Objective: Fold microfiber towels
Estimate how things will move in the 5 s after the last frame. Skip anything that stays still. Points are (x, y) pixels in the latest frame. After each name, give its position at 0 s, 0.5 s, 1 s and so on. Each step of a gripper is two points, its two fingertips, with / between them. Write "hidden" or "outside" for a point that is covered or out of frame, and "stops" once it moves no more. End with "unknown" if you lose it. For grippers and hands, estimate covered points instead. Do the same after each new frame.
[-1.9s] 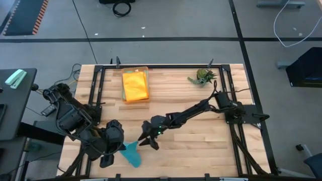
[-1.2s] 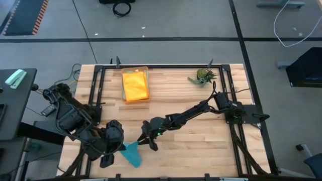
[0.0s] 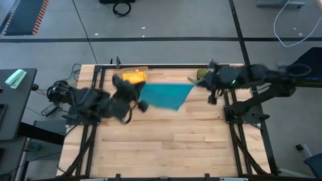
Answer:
turquoise microfiber towel: (166, 95) (176, 100) (170, 145) (169, 143) (169, 142) (169, 140) (170, 141) (171, 141) (171, 141) (170, 139) (169, 138)
robot's left gripper: (144, 83)/(144, 83) (159, 106)/(159, 107) (148, 137)/(148, 137) (150, 129)/(151, 129) (150, 127)/(152, 128) (150, 129)/(152, 130) (152, 131)/(153, 132) (156, 126)/(157, 126) (155, 122)/(156, 122) (160, 122)/(160, 122) (159, 125)/(159, 125)
robot's right gripper: (195, 87)/(195, 87) (206, 109)/(206, 109) (195, 158)/(195, 158) (194, 143)/(194, 143) (191, 136)/(191, 136) (194, 135)/(194, 135) (195, 137)/(197, 134) (190, 145)/(191, 144) (190, 156)/(190, 156) (190, 152)/(190, 152) (192, 154)/(192, 154)

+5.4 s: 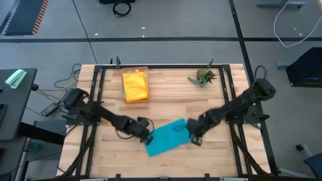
turquoise microfiber towel: (169, 137) (169, 136) (170, 135) (169, 135) (169, 132) stops
robot's left gripper: (147, 134)/(147, 135) (145, 134)/(145, 134) (143, 141)/(143, 141) (145, 136)/(145, 136) (149, 140)/(149, 140) (153, 141)/(153, 142) (154, 145)/(154, 145) (156, 140)/(156, 140) (156, 141)/(158, 142) stops
robot's right gripper: (195, 137)/(195, 137) (177, 127)/(177, 127) (178, 121)/(178, 121) (178, 131)/(178, 131) (181, 131)/(181, 131) (177, 130)/(177, 130) (175, 143)/(175, 143) stops

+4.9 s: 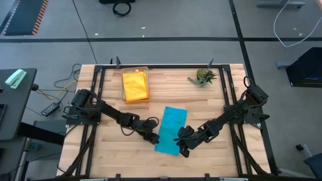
robot's left gripper: (157, 141)/(159, 143) (156, 145)/(159, 147) (155, 146)/(158, 147) (156, 142)/(158, 143) (155, 145)/(158, 147) (157, 146)/(159, 148) (158, 147)/(161, 149) stops

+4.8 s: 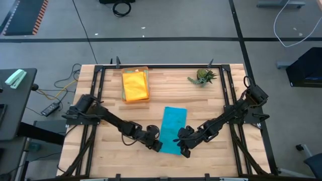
robot's left gripper: (159, 146)/(161, 148) (160, 147)/(161, 147) (161, 147)/(161, 147) (160, 147)/(160, 147) (156, 146)/(156, 146) (154, 146)/(154, 146) (149, 141)/(151, 142) (154, 148)/(152, 152) (157, 151)/(152, 156) (157, 150)/(153, 154) (156, 150)/(155, 151)
robot's right gripper: (178, 145)/(178, 145) (178, 145)/(178, 145) (178, 145)/(178, 145) (178, 146)/(178, 146) (179, 151)/(179, 151) (176, 151)/(176, 151) (178, 153)/(178, 153) (178, 155)/(178, 154) (176, 161)/(176, 158) stops

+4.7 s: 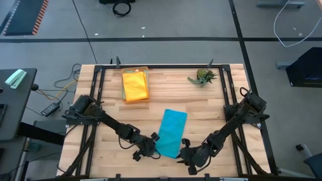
turquoise microfiber towel: (171, 134) (171, 134) (171, 135) (172, 135) (173, 134) (174, 132) (171, 145) (170, 148) (166, 130) (166, 122) (167, 123)
robot's left gripper: (157, 150)/(154, 154) (156, 150)/(156, 150) (156, 149)/(156, 150) (155, 152)/(154, 152) (156, 153)/(156, 153) (161, 142)/(161, 143) (160, 152)/(160, 152) (157, 150)/(157, 150) (164, 128)/(164, 128) (163, 102)/(163, 102) (155, 148)/(155, 148)
robot's right gripper: (177, 162)/(176, 158) (177, 163)/(175, 156) (176, 163)/(174, 156) (176, 161)/(175, 156) (178, 159)/(178, 159) (186, 142)/(186, 142) (184, 148)/(184, 148) (179, 139)/(179, 139) (175, 124)/(175, 124) (180, 97)/(180, 97) (178, 147)/(178, 147)

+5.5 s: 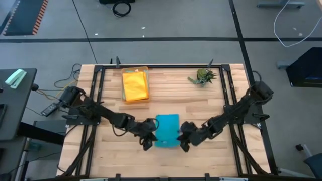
turquoise microfiber towel: (168, 130) (167, 125) (167, 121) (167, 119) (166, 116) (166, 115) (166, 115) (166, 117) (166, 121) (165, 123) (164, 123)
robot's left gripper: (157, 140)/(157, 140) (158, 121)/(158, 121) (157, 115)/(157, 115) (161, 114)/(161, 115) (161, 128)/(161, 128) (161, 128)/(161, 129) (162, 126)/(162, 126) (160, 117)/(160, 117) (157, 122)/(157, 122) (159, 129)/(159, 129) (151, 127)/(151, 127)
robot's right gripper: (177, 139)/(177, 139) (177, 121)/(177, 121) (177, 115)/(177, 115) (175, 111)/(175, 111) (173, 105)/(173, 105) (170, 100)/(171, 100) (170, 109)/(172, 106) (175, 119)/(175, 119) (174, 143)/(174, 143) (175, 114)/(175, 114) (178, 128)/(178, 128)

